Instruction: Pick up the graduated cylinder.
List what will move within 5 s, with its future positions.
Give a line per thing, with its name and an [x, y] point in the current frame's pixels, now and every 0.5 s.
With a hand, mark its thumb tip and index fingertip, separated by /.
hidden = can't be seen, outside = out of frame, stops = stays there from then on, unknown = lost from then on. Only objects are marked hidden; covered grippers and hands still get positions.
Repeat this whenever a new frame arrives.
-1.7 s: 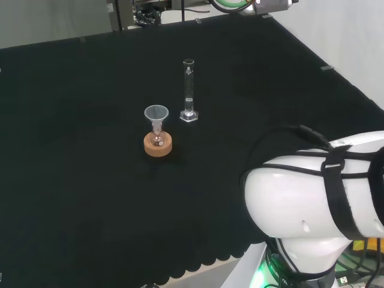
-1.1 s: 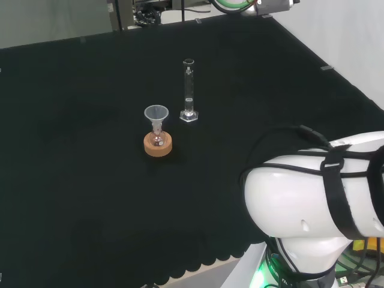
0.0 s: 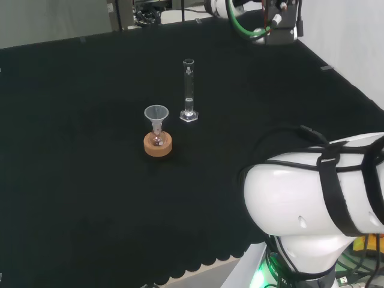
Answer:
robot hand: outside outside [206, 68]/[214, 47] [200, 71]/[207, 48] [197, 50]/[207, 26] [201, 33]/[211, 8] [208, 55]/[217, 33] [203, 86]/[211, 65] [201, 90]/[206, 68] [191, 91]/[195, 69] [183, 91]/[187, 70]

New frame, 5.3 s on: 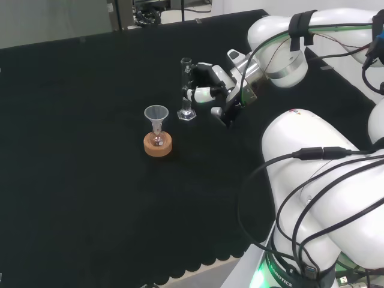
robot hand: [184, 90]/[187, 70] [187, 88]/[189, 68] [188, 86]/[188, 67] [186, 87]/[185, 68] [185, 89]/[183, 70] [183, 90]/[181, 72] [184, 90]/[181, 74] [184, 91]/[181, 75] stops

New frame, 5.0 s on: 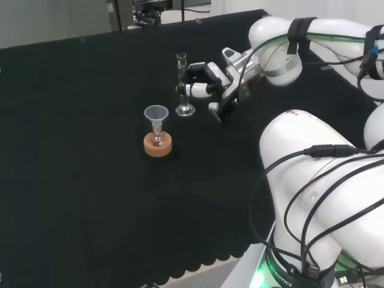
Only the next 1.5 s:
glass graduated cylinder: [184, 86] [188, 72] [194, 70] [202, 74]
robot hand: [178, 89]/[183, 77] [182, 76]/[187, 61] [188, 74]/[191, 59] [197, 77]/[198, 62]

